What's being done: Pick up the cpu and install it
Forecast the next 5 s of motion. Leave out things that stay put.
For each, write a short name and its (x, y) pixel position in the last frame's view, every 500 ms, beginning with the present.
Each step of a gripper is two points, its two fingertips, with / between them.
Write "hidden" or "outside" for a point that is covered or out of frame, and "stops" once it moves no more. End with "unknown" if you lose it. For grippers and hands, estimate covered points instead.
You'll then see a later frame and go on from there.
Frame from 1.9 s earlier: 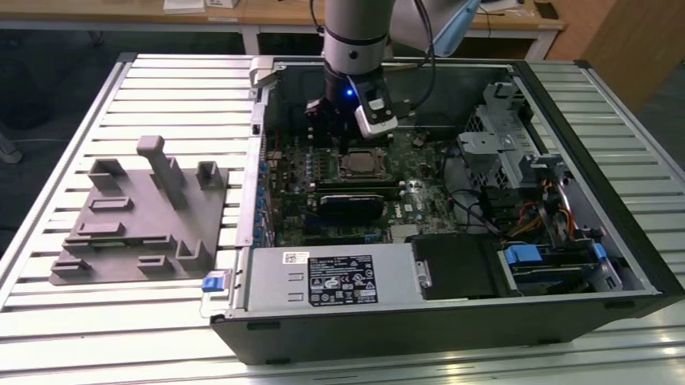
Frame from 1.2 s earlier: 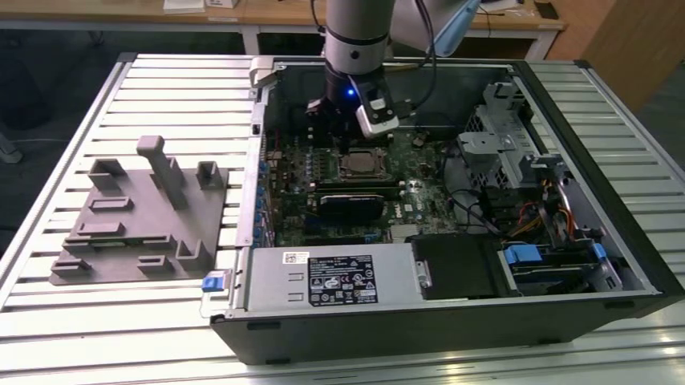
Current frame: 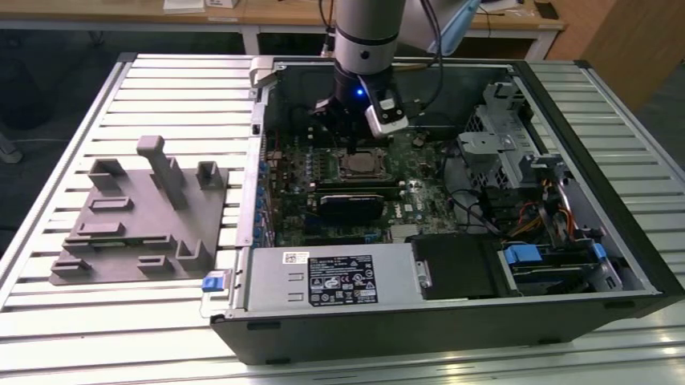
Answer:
gripper: (352, 155)/(352, 155) (356, 155)/(356, 155) (359, 155)/(359, 154) (364, 154)/(363, 154) (367, 154)/(367, 154) (371, 154)/(370, 154) (373, 154)/(373, 154) (373, 153)/(373, 153) (374, 148)/(374, 148) stops

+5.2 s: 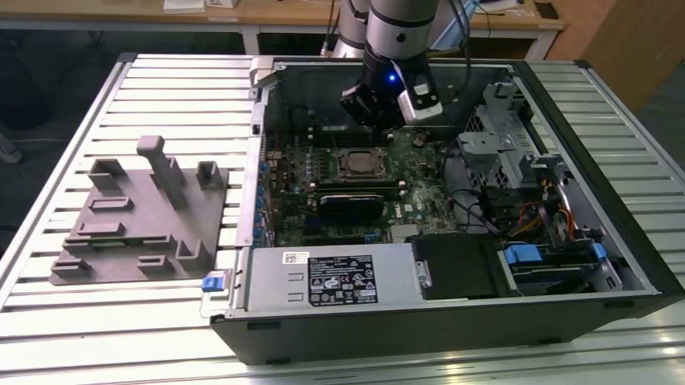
gripper: (375, 146)/(374, 146) (375, 145)/(374, 145) (370, 146)/(370, 146) (360, 146)/(359, 146) (350, 146)/(350, 146) (340, 147)/(340, 146) (331, 147)/(331, 147) (324, 145)/(324, 145) (323, 138)/(322, 138) (321, 132)/(321, 132) (321, 130)/(321, 130)

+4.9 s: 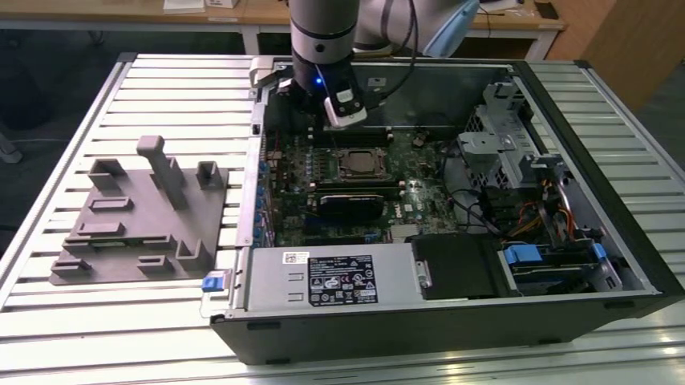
metal CPU socket lever: (335, 141) (335, 141) (336, 140) (339, 138) (348, 140) (356, 141) stops
gripper: (321, 130)/(321, 130) (321, 131)/(321, 131) (327, 131)/(327, 131) (336, 132)/(335, 132) (344, 133)/(344, 132) (345, 133)/(345, 133) (346, 134)/(346, 134) (348, 135)/(348, 135) stops

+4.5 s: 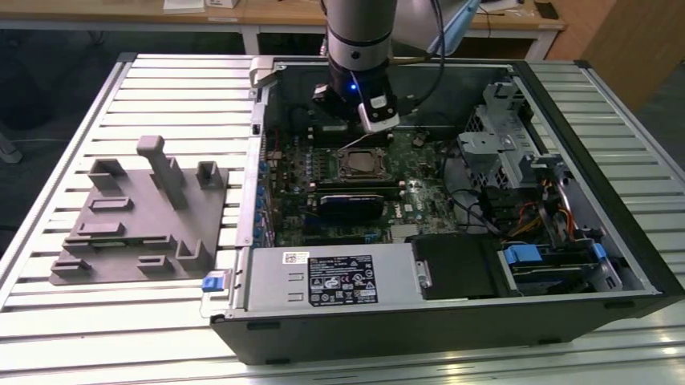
gripper: (353, 136)/(353, 136) (353, 137)/(353, 137) (354, 139)/(354, 139) (354, 141)/(354, 141) (355, 144)/(354, 144) (355, 146)/(355, 146) (356, 149)/(355, 149) (356, 152)/(356, 152) (356, 152)/(356, 152) (356, 149)/(356, 149) (355, 146)/(355, 146)

